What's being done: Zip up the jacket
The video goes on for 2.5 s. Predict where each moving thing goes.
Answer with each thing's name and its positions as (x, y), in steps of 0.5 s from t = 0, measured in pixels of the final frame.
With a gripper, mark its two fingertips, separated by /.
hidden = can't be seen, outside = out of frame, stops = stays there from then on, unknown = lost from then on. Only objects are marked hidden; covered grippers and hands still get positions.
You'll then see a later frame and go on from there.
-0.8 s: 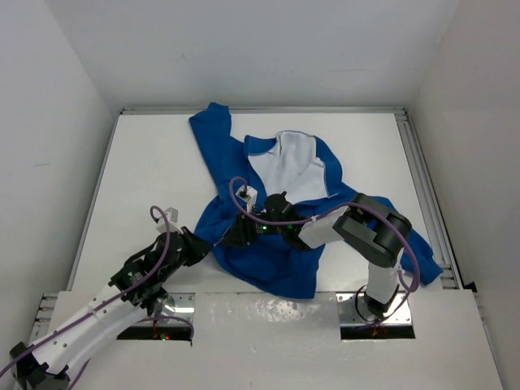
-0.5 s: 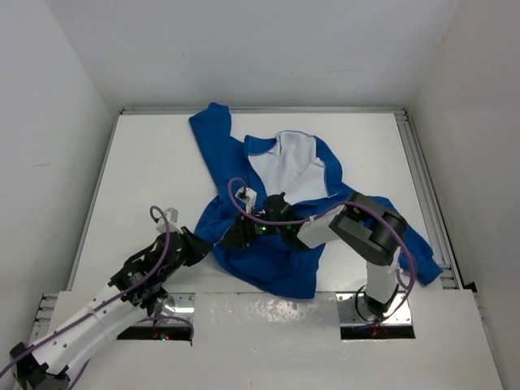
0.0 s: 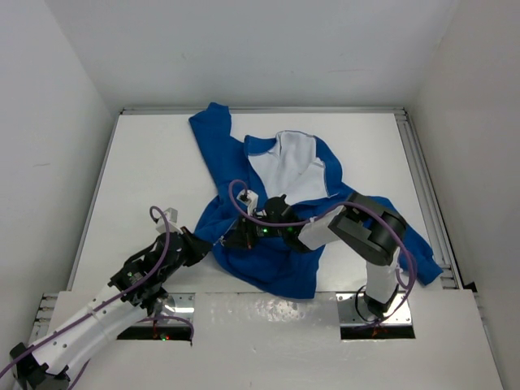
blue jacket: (284, 207) (284, 207) (274, 208) (268, 208) (278, 208) (282, 209)
robot's left gripper: (209, 243)/(209, 243) (210, 237)/(210, 237) (183, 195)/(183, 195) (157, 203)/(157, 203) (158, 196)/(181, 188) (180, 182)/(205, 176)
robot's right gripper: (226, 243)/(226, 243) (233, 232)/(233, 232) (274, 153)/(274, 153) (353, 121)/(353, 121) (358, 119)/(358, 119) (338, 131)/(365, 139)

